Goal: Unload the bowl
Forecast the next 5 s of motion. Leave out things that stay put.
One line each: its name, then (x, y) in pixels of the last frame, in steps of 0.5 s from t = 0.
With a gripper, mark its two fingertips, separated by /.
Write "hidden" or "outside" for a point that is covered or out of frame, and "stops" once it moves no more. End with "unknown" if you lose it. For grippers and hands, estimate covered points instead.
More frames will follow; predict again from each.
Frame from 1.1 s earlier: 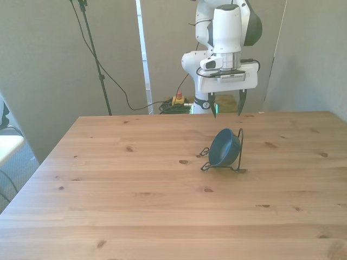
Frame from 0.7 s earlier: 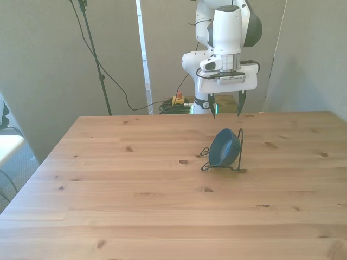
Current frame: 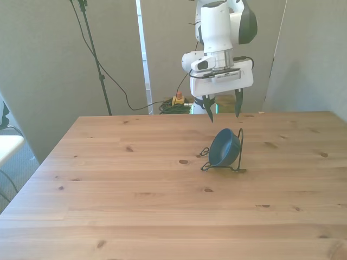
blue bowl: (224, 147) (224, 147) (224, 147) (224, 147) (224, 146) (218, 142) (214, 132) (215, 120) (217, 122) (217, 126) (216, 127)
gripper: (213, 120)/(236, 115) (215, 130)/(238, 123) (219, 137)/(240, 129) (224, 138)/(239, 132) (229, 138)/(235, 134) (232, 135)/(232, 135) (225, 125)/(225, 125) (229, 115)/(229, 115) (231, 121)/(231, 121) (231, 126)/(231, 126) (225, 129)/(230, 129)

